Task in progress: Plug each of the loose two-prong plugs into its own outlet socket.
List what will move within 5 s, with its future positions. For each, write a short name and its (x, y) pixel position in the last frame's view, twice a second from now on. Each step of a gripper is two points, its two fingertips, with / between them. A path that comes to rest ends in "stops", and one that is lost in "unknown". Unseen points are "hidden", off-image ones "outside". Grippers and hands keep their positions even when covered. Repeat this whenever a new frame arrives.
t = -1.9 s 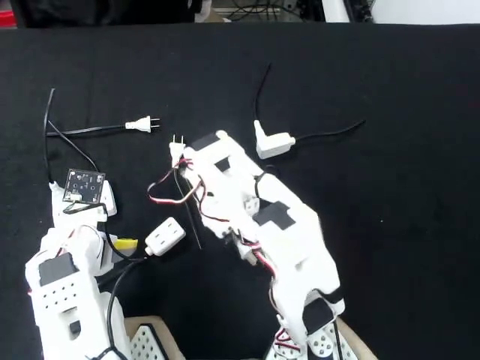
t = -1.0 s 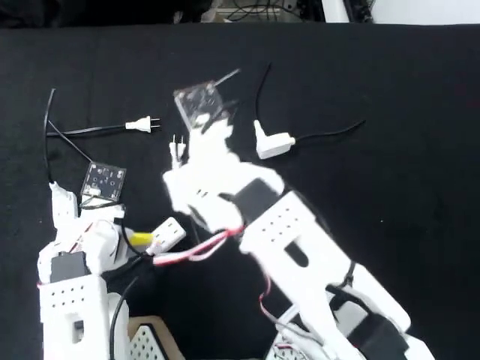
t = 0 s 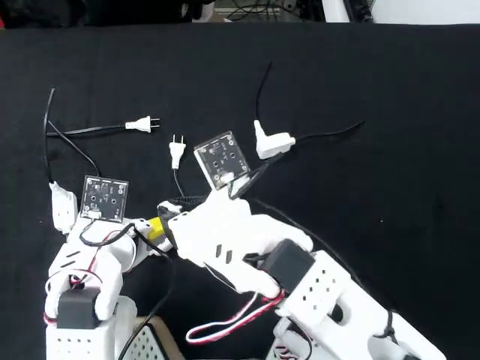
white outlet socket with black cord: (165, 236) (165, 236) (165, 236) (165, 237) (166, 237) (166, 237) (168, 241) (176, 247) (181, 250) stops
white two-prong plug with black cord: (169, 209) (163, 208) hidden hidden hidden hidden hidden hidden hidden (189, 236) (189, 236)
left gripper: (167, 222)/(149, 222) (165, 223)/(147, 222) (139, 222)/(113, 225) (130, 235)/(103, 234) (131, 236)/(103, 235) (131, 236)/(103, 235) (131, 236)/(103, 235) (136, 237)/(108, 235) (152, 246)/(126, 238) (174, 262)/(151, 241) (192, 278)/(169, 241)
right gripper: (162, 214)/(173, 201) (157, 218)/(169, 205) (169, 229)/(180, 219) (168, 232)/(179, 222) (168, 235)/(179, 224) (169, 233)/(179, 223) (171, 237)/(181, 226) (177, 241)/(190, 228) (197, 239)/(215, 221) (235, 223)/(261, 202) (292, 183)/(322, 175)

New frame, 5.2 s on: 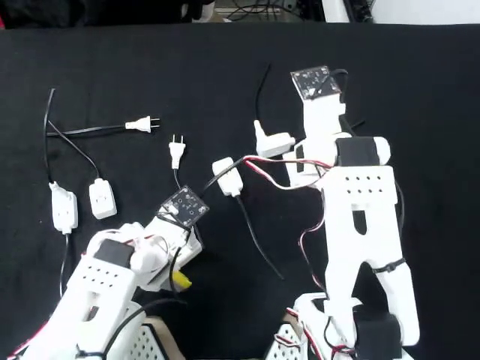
white outlet socket with black cord: (181, 250) (177, 248) (171, 238) hidden (78, 206) (76, 205) stops
white two-prong plug with black cord: (189, 236) hidden hidden hidden hidden hidden (59, 193) stops
white outlet socket with black cord: (227, 176) (227, 176) (227, 176) (227, 176) (227, 176) (227, 176) (227, 176) (227, 176) (227, 176) (226, 182) (191, 204)
white outlet socket with black cord: (102, 199) (102, 199) (102, 199) hidden (94, 199) stops
left gripper: (191, 285)/(169, 241) (175, 270)/(168, 238) (173, 254)/(161, 232) (95, 215)/(72, 211) (109, 216)/(69, 210) (102, 220)/(61, 213) (94, 225)/(53, 215) (108, 237)/(58, 222) (115, 239)/(62, 223) stops
right gripper: (295, 177)/(325, 171) (295, 177)/(325, 171) (295, 177)/(325, 171) (295, 177)/(325, 171) (295, 177)/(325, 171) (284, 185)/(313, 176) (272, 192)/(301, 181) (226, 188)/(254, 174) (220, 187)/(244, 176) (218, 194)/(240, 182) (182, 214)/(204, 202)

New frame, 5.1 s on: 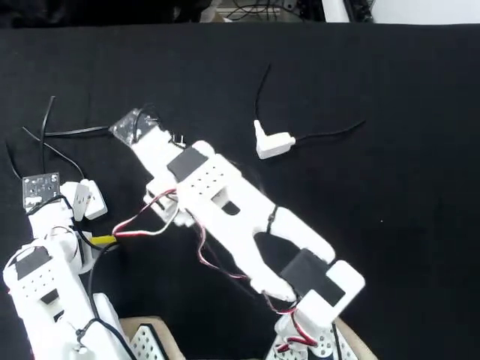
white outlet socket with black cord: (182, 209) (191, 208) (191, 208) (194, 223) (197, 239) (200, 255) stops
left gripper: (116, 238)/(63, 223) (127, 238)/(75, 223) (198, 184)/(143, 184) (177, 193)/(138, 191) (156, 201)/(133, 196) (135, 210)/(129, 202) (171, 224)/(155, 220) (208, 239)/(181, 238) (219, 244)/(186, 243) (224, 248)/(187, 245) (218, 247)/(186, 246)
right gripper: (173, 219)/(195, 206) (187, 202)/(215, 187) (301, 178)/(330, 174) (308, 184)/(336, 181) (314, 190)/(341, 189) (321, 196)/(347, 196) stops

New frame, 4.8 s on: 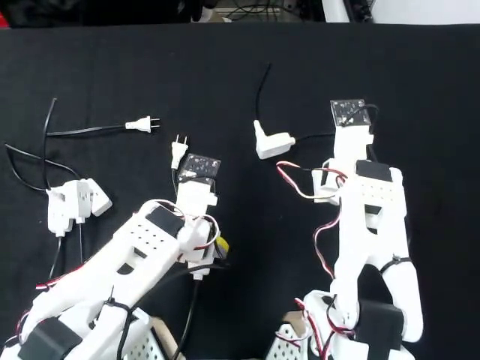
white outlet socket with black cord: (200, 256) (197, 256) (188, 249) hidden hidden hidden hidden hidden hidden hidden (160, 250)
white two-prong plug with black cord: (179, 152) (179, 152) (179, 152) (179, 152) (179, 152) (179, 152) (179, 152) hidden hidden (236, 207) (254, 214)
left gripper: (227, 250)/(187, 246) (215, 252)/(185, 248) (206, 249)/(179, 242) (155, 192)/(130, 184) (108, 157)/(85, 153) (99, 178)/(77, 173) (97, 209)/(75, 202) (96, 211)/(74, 204) (98, 218)/(77, 210) (121, 236)/(102, 224) (162, 258)/(143, 240)
right gripper: (321, 196)/(347, 196) (321, 196)/(347, 196) (321, 196)/(347, 196) (315, 199)/(341, 198) (227, 211)/(250, 199) (185, 216)/(211, 200) (160, 219)/(189, 201) (169, 201)/(189, 191) (211, 197)/(221, 191) (268, 222)/(275, 215) (305, 232)/(308, 223)

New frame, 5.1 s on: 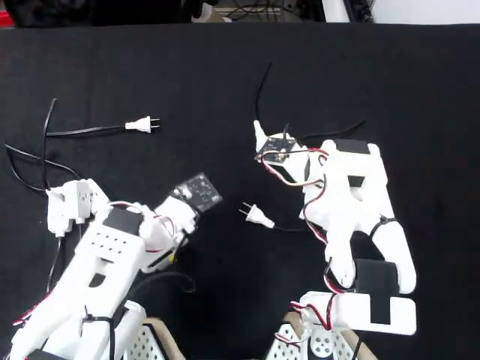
white outlet socket with black cord: (160, 250) (167, 248) stops
white two-prong plug with black cord: (258, 216) (258, 216) (258, 216) (256, 215) (229, 216) (215, 214) (210, 212) (209, 210) (200, 202) (190, 196) (190, 196)
left gripper: (171, 263)/(151, 243) (171, 266)/(151, 242) (157, 261)/(137, 241) (148, 282)/(127, 258) (145, 285)/(124, 261) stops
right gripper: (311, 232)/(313, 223) (282, 232)/(293, 218) (252, 228)/(270, 211) (248, 220)/(263, 206) (230, 224)/(239, 207) (228, 221)/(230, 204) (216, 220)/(219, 201) (208, 217)/(213, 200) (208, 210)/(211, 194) (209, 202)/(210, 189) (207, 200)/(209, 186)

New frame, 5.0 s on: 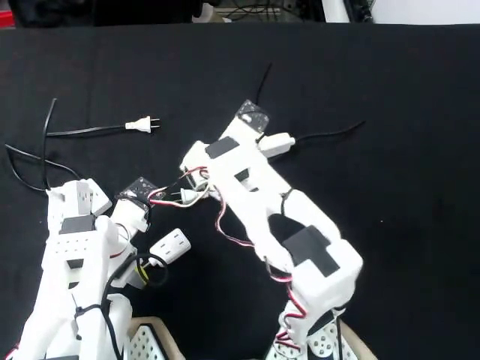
white two-prong plug with black cord: (190, 196) (190, 202) (186, 202) (185, 202) (180, 208) (184, 216) (217, 200) (231, 216) (230, 221) (229, 227) (228, 230)
right gripper: (207, 200)/(209, 186) (208, 198)/(211, 185) (204, 184)/(215, 177) (188, 207)/(190, 192) (188, 209)/(184, 196) (192, 205)/(185, 197) (214, 189)/(225, 188) (223, 212)/(235, 208) (223, 217)/(234, 212) (222, 221)/(234, 217) (221, 223)/(233, 220)

